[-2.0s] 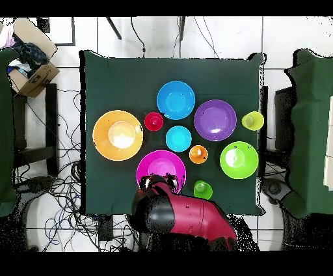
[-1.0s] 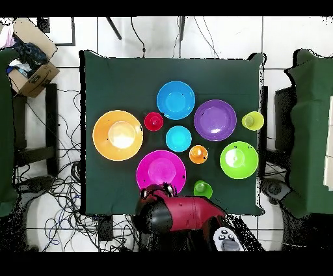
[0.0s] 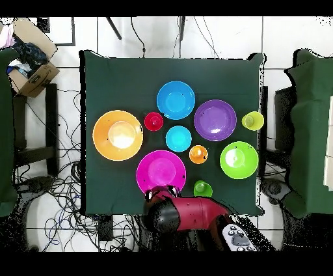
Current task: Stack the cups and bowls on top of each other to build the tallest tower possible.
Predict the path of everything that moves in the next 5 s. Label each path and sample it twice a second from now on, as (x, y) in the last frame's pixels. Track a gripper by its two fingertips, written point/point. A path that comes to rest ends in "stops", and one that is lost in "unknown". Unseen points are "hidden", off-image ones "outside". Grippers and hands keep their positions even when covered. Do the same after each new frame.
small light blue bowl: (178, 139) (178, 139) (178, 139) (178, 139) (178, 139) (178, 139) (178, 139) (178, 139) (178, 139) (178, 141) (182, 145)
large magenta bowl: (161, 175) (161, 175) (161, 175) (161, 175) (161, 175) (161, 175) (161, 175) (161, 175) (161, 177) (162, 180) (162, 183)
gripper: (155, 187)/(165, 185) (158, 182)/(168, 181) (158, 166)/(168, 163) (160, 153)/(169, 150) (160, 142)/(169, 139) (163, 137)/(172, 133) (165, 140)/(174, 135) (164, 144)/(172, 139) (165, 149)/(173, 144) (171, 153)/(179, 149) (177, 159)/(185, 154)

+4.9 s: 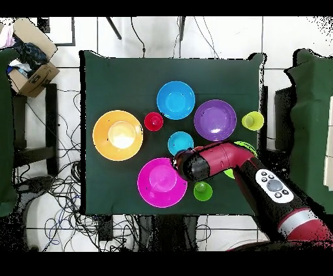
small light blue bowl: (181, 144) (185, 149) (186, 153) (188, 151) (188, 146) (189, 143) (193, 140) (194, 139) (191, 142) (186, 149) (178, 160)
orange cup: (200, 155) (204, 158) (206, 160) hidden hidden hidden hidden hidden hidden hidden (208, 162)
gripper: (176, 158)/(184, 153) (180, 161)/(188, 156) (178, 164)/(186, 159) (175, 160)/(181, 156) (176, 154)/(176, 153) (178, 151)/(178, 151) (183, 149)/(183, 149) (183, 148)/(183, 148) (180, 152)/(180, 152) (176, 159)/(176, 159) (170, 172)/(170, 172)

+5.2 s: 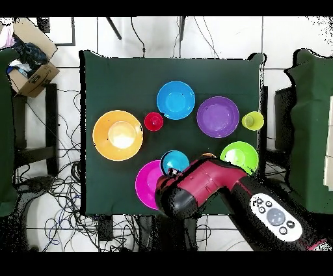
small light blue bowl: (175, 165) (163, 169) (164, 168) (166, 169) (167, 177) (167, 185) (164, 189) stops
gripper: (166, 177)/(166, 177) (157, 184)/(157, 184) (158, 182)/(158, 182) (160, 183)/(160, 183) (159, 191)/(159, 191) (159, 199)/(159, 199) (155, 207)/(159, 198) (154, 206)/(160, 198) (157, 200)/(163, 192) (171, 191)/(179, 185) (173, 186)/(181, 180)

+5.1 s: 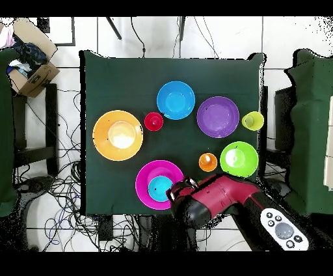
gripper: (173, 184)/(181, 178) (174, 177)/(182, 170) (180, 172)/(188, 165) (184, 161)/(191, 155) (182, 148)/(189, 141) (185, 137)/(192, 130) (187, 130)/(194, 123) (188, 128)/(194, 120) (194, 123)/(199, 114) (200, 118)/(206, 109) (205, 116)/(211, 108)

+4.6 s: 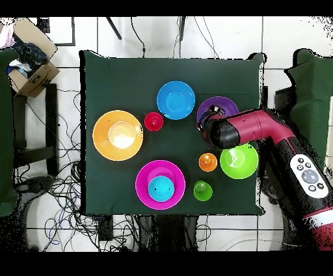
gripper: (200, 117)/(206, 109) (205, 116)/(211, 108) (205, 120)/(211, 113) (207, 122)/(213, 115) (212, 125)/(219, 118) (216, 130)/(222, 123) (212, 135)/(218, 127) (206, 139)/(211, 131) (201, 142)/(205, 134) stops

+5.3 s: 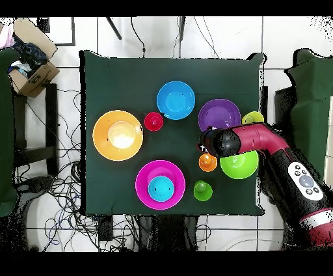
purple bowl: (220, 119) (218, 121) (213, 127) (212, 129) (213, 128) (220, 125) (224, 124) stops
gripper: (199, 142)/(204, 134) (197, 142)/(202, 134) (194, 142)/(199, 134) (194, 141)/(198, 133) (194, 141)/(199, 133) (197, 139)/(202, 131) (204, 136)/(209, 128) (206, 137)/(211, 129) (207, 140)/(212, 132) (208, 139)/(213, 131) (208, 137)/(212, 129)

